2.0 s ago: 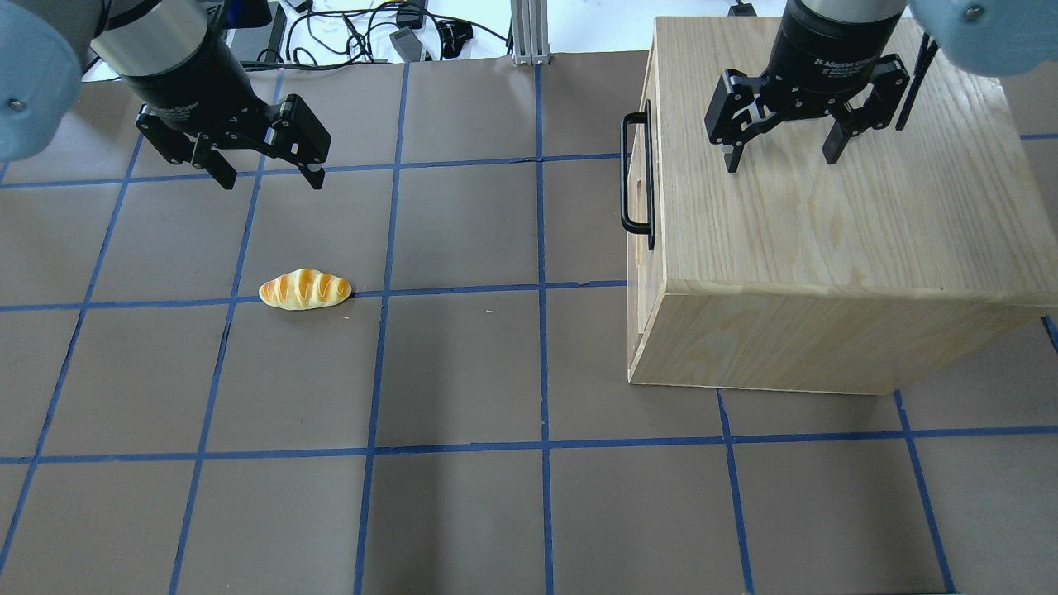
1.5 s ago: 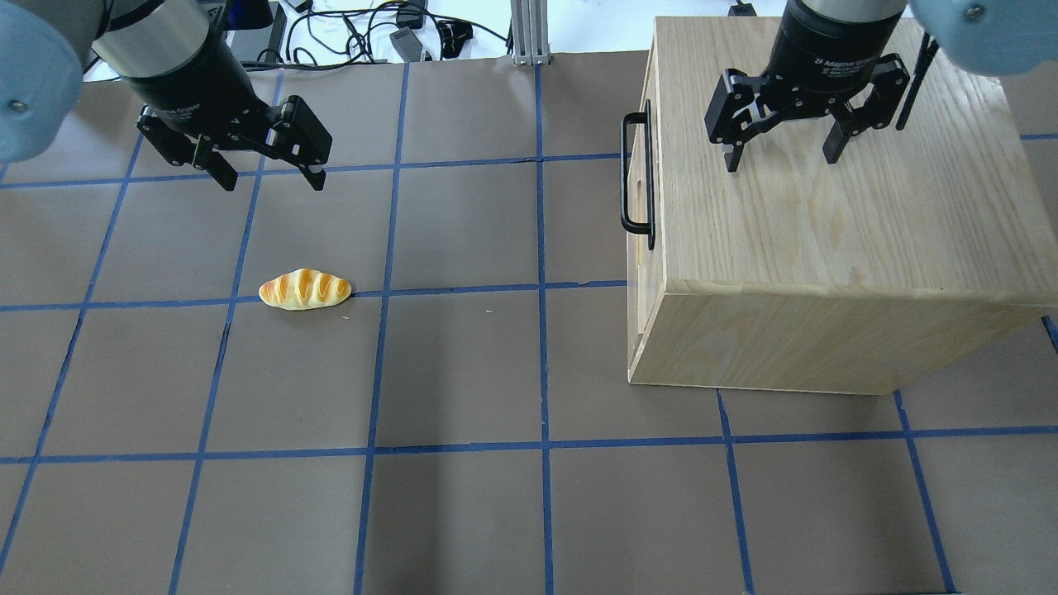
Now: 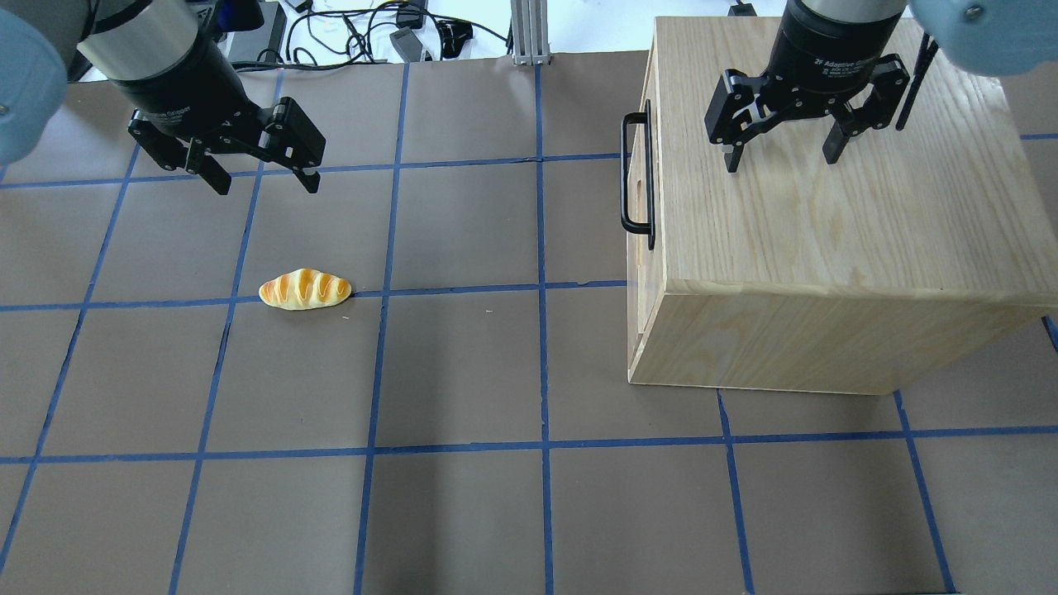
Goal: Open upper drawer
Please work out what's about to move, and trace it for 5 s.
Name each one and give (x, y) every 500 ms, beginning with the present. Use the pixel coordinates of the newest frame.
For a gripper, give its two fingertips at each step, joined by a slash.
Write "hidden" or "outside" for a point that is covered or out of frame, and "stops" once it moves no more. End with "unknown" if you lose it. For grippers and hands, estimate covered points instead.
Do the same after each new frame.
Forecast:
robot's left gripper: (231, 188)/(313, 186) (246, 188)/(326, 187) (263, 181)/(341, 175) (351, 161)/(425, 146) (452, 156)/(523, 132) (514, 167)/(583, 141) (543, 180)/(613, 155) (560, 186)/(629, 161) (564, 192)/(633, 167) stops

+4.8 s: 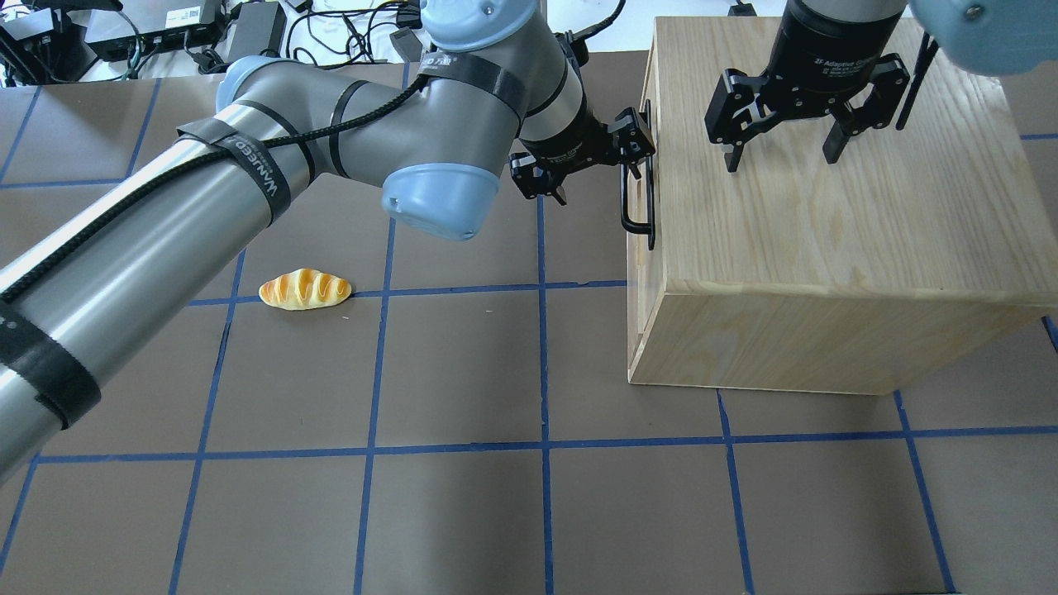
wooden upper drawer with black handle: (790, 182) (790, 182) (780, 182) (767, 182) (750, 182) (732, 181) (714, 180) (696, 180) (679, 180) (666, 180) (656, 180)
robot's left gripper: (566, 198)/(633, 174) (565, 199)/(632, 177) (554, 194)/(621, 176) (542, 186)/(610, 169) (523, 176)/(590, 157) (513, 174)/(580, 155) (488, 169)/(554, 150) (471, 166)/(538, 148) (454, 163)/(521, 147) (440, 160)/(507, 146) (430, 157)/(496, 144)

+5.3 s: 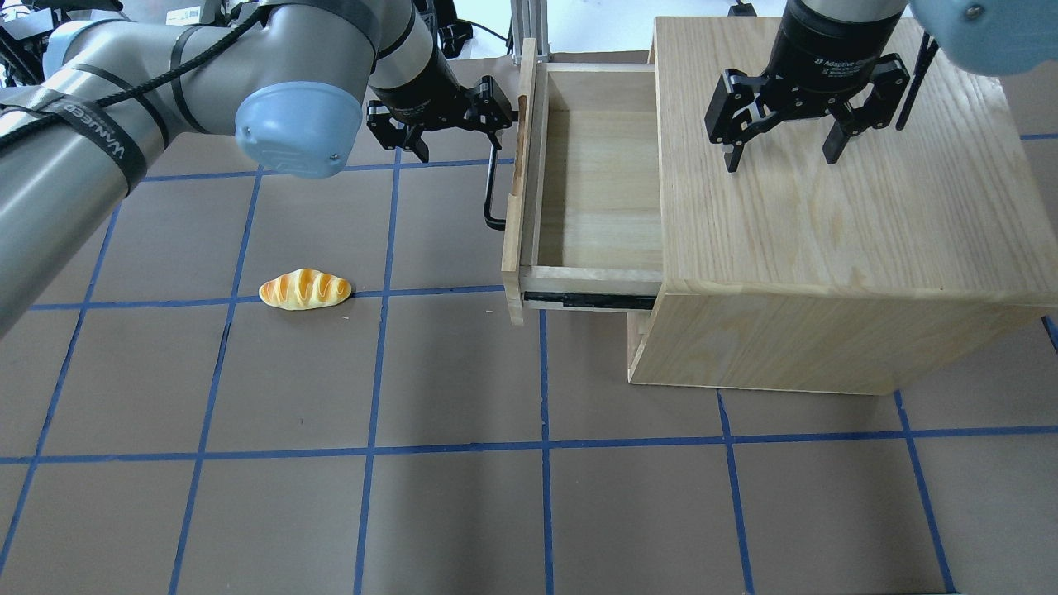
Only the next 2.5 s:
robot's left gripper: (428, 155)/(495, 143) (421, 152)/(488, 143) (397, 151)/(465, 141) (295, 133)/(370, 125) (199, 146)/(281, 144) (186, 174)/(271, 172)

